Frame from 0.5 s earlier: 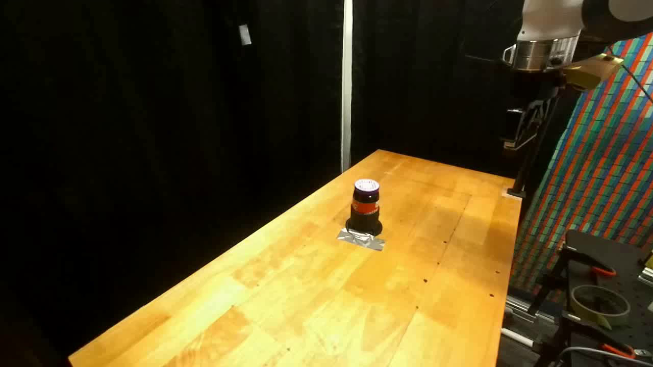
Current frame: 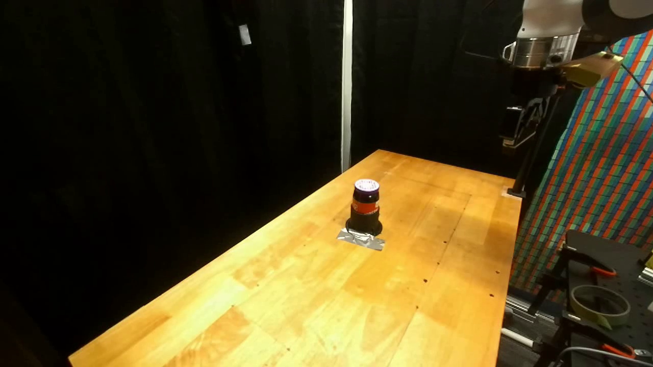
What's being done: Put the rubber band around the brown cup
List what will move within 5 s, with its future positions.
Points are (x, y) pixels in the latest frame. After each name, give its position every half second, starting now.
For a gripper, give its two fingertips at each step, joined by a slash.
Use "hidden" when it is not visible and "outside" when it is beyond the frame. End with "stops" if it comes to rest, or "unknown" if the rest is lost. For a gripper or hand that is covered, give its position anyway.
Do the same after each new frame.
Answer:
thin rubber band: (519, 141) (474, 133) (428, 128) (382, 141) (371, 156) (363, 171) (356, 183) (356, 177) (356, 176) (356, 183) (359, 184)
gripper: (525, 139)/(508, 153) (502, 131)/(487, 144) (433, 126)/(418, 138) (389, 140)/(373, 152) (368, 161)/(352, 171) (366, 178)/(349, 189) (369, 185)/(353, 195) (367, 177)/(350, 187) (367, 177)/(350, 187) (368, 184)/(351, 194) (371, 186)/(354, 197)

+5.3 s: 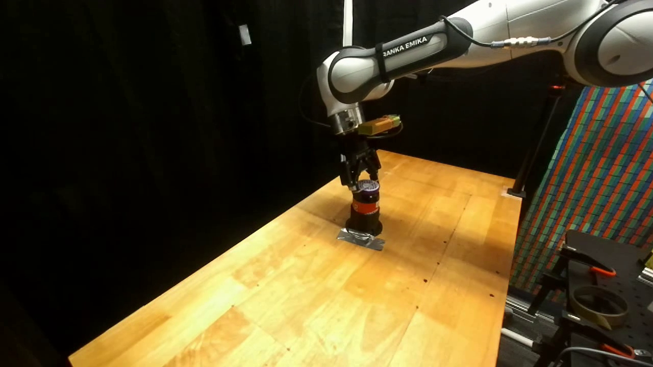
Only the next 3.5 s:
thin rubber band: (364, 183) (371, 189) (374, 194) (374, 196) (371, 195) stops
gripper: (377, 187)/(360, 198) (384, 189)/(366, 201) (391, 197)/(376, 207) (393, 206)/(389, 209) (390, 206)/(389, 206) (388, 192)/(388, 192) stops

